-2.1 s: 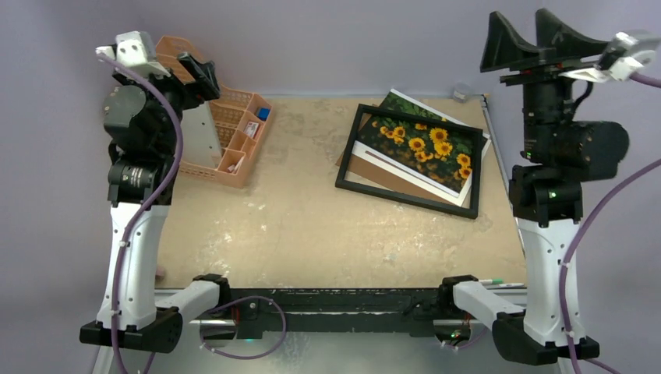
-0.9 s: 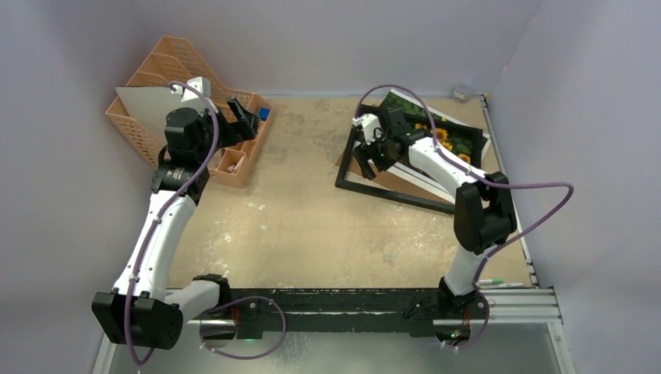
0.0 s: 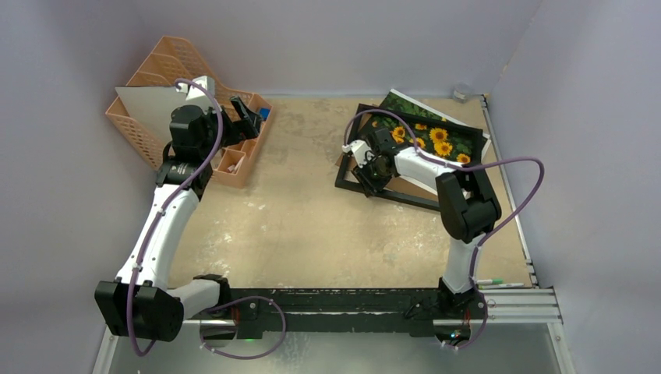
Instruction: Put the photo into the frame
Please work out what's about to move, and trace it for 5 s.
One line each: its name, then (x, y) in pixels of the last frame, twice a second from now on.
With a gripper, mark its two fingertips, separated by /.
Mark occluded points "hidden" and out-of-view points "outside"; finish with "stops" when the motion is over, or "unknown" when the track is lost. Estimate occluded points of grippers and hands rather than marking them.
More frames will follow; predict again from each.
black picture frame: (413, 159) (397, 173) (361, 198) (335, 218) (330, 222) (327, 224) (324, 224) (314, 218) (309, 214) stops
robot's left gripper: (232, 123)/(261, 116) (230, 124)/(259, 117) (222, 149)/(252, 140) (226, 181)/(254, 171) (236, 199)/(263, 188) (253, 218)/(275, 208) (260, 208)/(281, 198) (255, 195)/(277, 186) (245, 173)/(270, 165) (253, 167)/(277, 159) (258, 174)/(282, 165)
robot's right gripper: (367, 194)/(373, 188) (345, 185)/(350, 180) (294, 176)/(301, 176) (270, 189)/(276, 190) (271, 163)/(290, 168) (349, 171)/(371, 176) (360, 203)/(382, 205) (347, 198)/(364, 199) (365, 160)/(388, 165) (363, 129)/(387, 134) (360, 127)/(383, 130)

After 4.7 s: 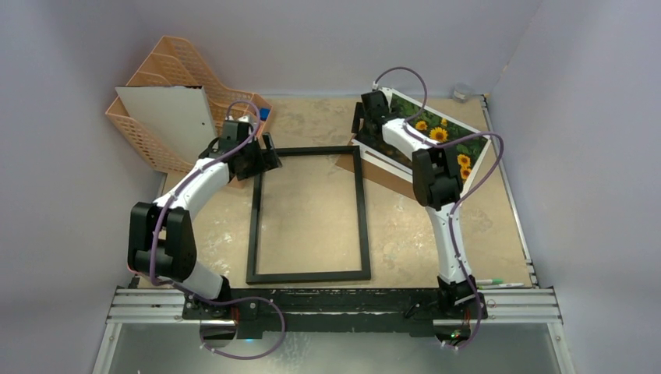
sunflower photo: (424, 141) (425, 141) (432, 143) (440, 148) (444, 149) (444, 149) (447, 146) (449, 141) (446, 141) stops
white mat border: (423, 147) (424, 147) (431, 150) (440, 155) stops
robot's left gripper: (258, 172)/(281, 164) (260, 174)/(283, 166) (256, 176)/(280, 168) (263, 175)/(285, 167) (276, 173)/(298, 165) (297, 174)/(318, 168) (309, 171)/(330, 165) (320, 167)/(341, 162) (358, 163)/(378, 162) (398, 171)/(419, 175) (388, 167)/(409, 173)
robot's right gripper: (360, 129)/(384, 133) (361, 127)/(385, 130) (370, 142)/(391, 142) (381, 161)/(397, 162) (384, 166)/(399, 169) (389, 177)/(396, 179) (385, 168)/(395, 170) (375, 151)/(389, 153) (411, 133)/(430, 144) (469, 172)/(483, 192) (482, 178)/(497, 198)

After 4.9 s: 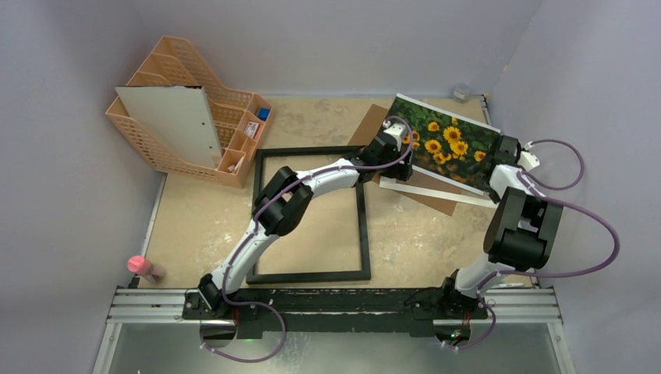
white mat border: (443, 157) (443, 157) (443, 157) (436, 151) (431, 146) (431, 146) (431, 146) (431, 146) (431, 146) (430, 147) (431, 153)
robot's left gripper: (389, 167)/(410, 173) (380, 164)/(401, 170) (378, 164)/(399, 170) (367, 153)/(388, 157) (365, 149)/(386, 154) (363, 142)/(385, 146) (385, 128)/(406, 130) (386, 142)/(407, 145) (380, 140)/(402, 143) (377, 139)/(398, 142) (372, 140)/(394, 146)
robot's right gripper: (481, 176)/(495, 196) (489, 182)/(506, 201) (487, 181)/(508, 199) (482, 177)/(494, 188) (475, 177)/(487, 191) (478, 167)/(495, 186) (473, 171)/(488, 190) (476, 172)/(490, 190) (478, 168)/(493, 184) (464, 177)/(474, 190) (453, 191)/(462, 204)

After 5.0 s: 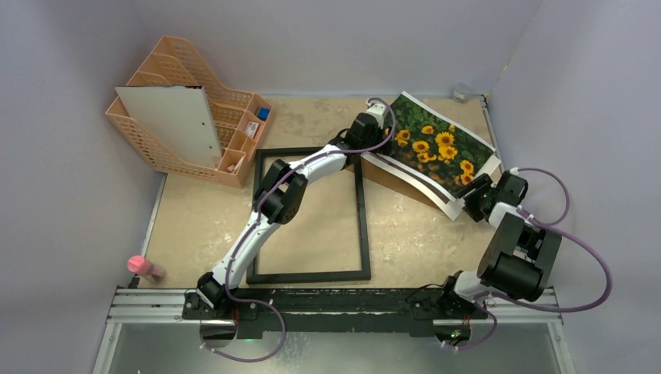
sunflower photo: (434, 146) (434, 150) (433, 150) (429, 149) (421, 146) (419, 142) (418, 139) (426, 139) (428, 137) (424, 135) (421, 134)
white mat border: (431, 154) (432, 157) (431, 156) (427, 154) (421, 150) stops
robot's left gripper: (372, 140)/(393, 146) (370, 139)/(390, 148) (380, 141)/(400, 147) (401, 158)/(419, 165) (393, 158)/(413, 166) (393, 158)/(412, 166) (392, 157)/(412, 165) (383, 153)/(404, 158) (360, 131)/(384, 128) (352, 154)/(375, 147) (357, 166)/(376, 152)
robot's right gripper: (453, 191)/(462, 205) (453, 204)/(463, 222) (456, 202)/(463, 217) (451, 195)/(458, 209) (441, 195)/(445, 205) (444, 190)/(447, 199) (444, 186)/(444, 187) (450, 179)/(450, 179) (456, 178)/(456, 178) (453, 161)/(453, 161) (449, 158)/(449, 158)

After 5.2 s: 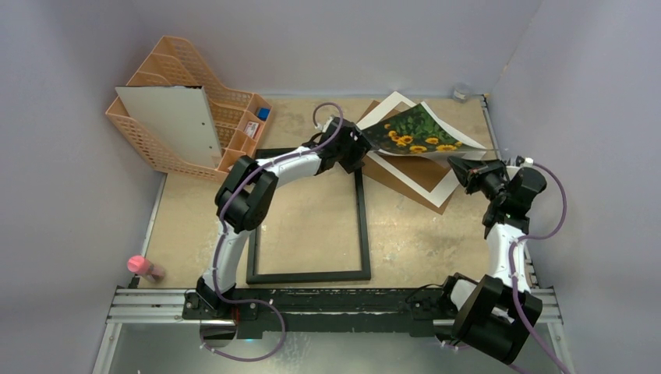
sunflower photo: (420, 134) (420, 134) (418, 135) (415, 139) (413, 146) (411, 152) stops
clear plastic sheet: (430, 143) (430, 143) (426, 143) (412, 145) (392, 147) (371, 149) (331, 133) (309, 110) (353, 99) (353, 89) (351, 86)
robot's left gripper: (364, 163)/(377, 147) (377, 159)/(382, 150) (384, 154)/(385, 152) (378, 146)/(379, 145) (373, 136)/(375, 136) (352, 117)/(353, 117) (309, 78)/(310, 78) (304, 52)/(305, 53) (304, 37)/(305, 38) (295, 44)/(295, 46) (295, 47)/(295, 48)
robot's right gripper: (450, 157)/(450, 157) (448, 158)/(448, 158) (448, 159)/(448, 159) (454, 161)/(455, 181) (463, 170)/(472, 187) (458, 168)/(467, 183) (452, 164)/(461, 179) (418, 125)/(429, 133) (421, 84)/(429, 81) (416, 68)/(407, 69) (411, 59)/(397, 63)

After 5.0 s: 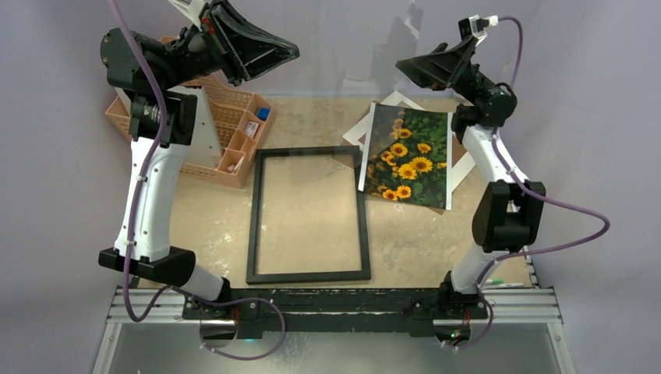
black picture frame: (309, 214) (309, 214) (309, 214) (309, 214) (309, 214) (309, 214) (311, 213) (322, 210) stops
clear plastic sheet: (351, 86) (346, 103) (353, 113) (359, 123) (369, 145) (336, 161) (320, 195) (319, 197) (314, 200) (317, 208) (319, 210)
robot's left gripper: (295, 46)/(295, 48) (288, 37)/(289, 38) (282, 38)/(282, 38) (254, 76)/(275, 70) (233, 192)/(258, 181) (234, 209)/(257, 198) (252, 223)/(265, 214) (258, 209)/(271, 199) (224, 189)/(242, 175) (219, 187)/(239, 172) (241, 198)/(260, 186)
robot's right gripper: (411, 59)/(397, 63) (405, 83)/(402, 83) (405, 85)/(405, 85) (406, 90)/(406, 90) (405, 107)/(405, 107) (357, 122)/(357, 122) (349, 147)/(349, 147) (348, 148)/(348, 148) (320, 154)/(320, 154) (332, 189)/(332, 189) (344, 194)/(344, 194)

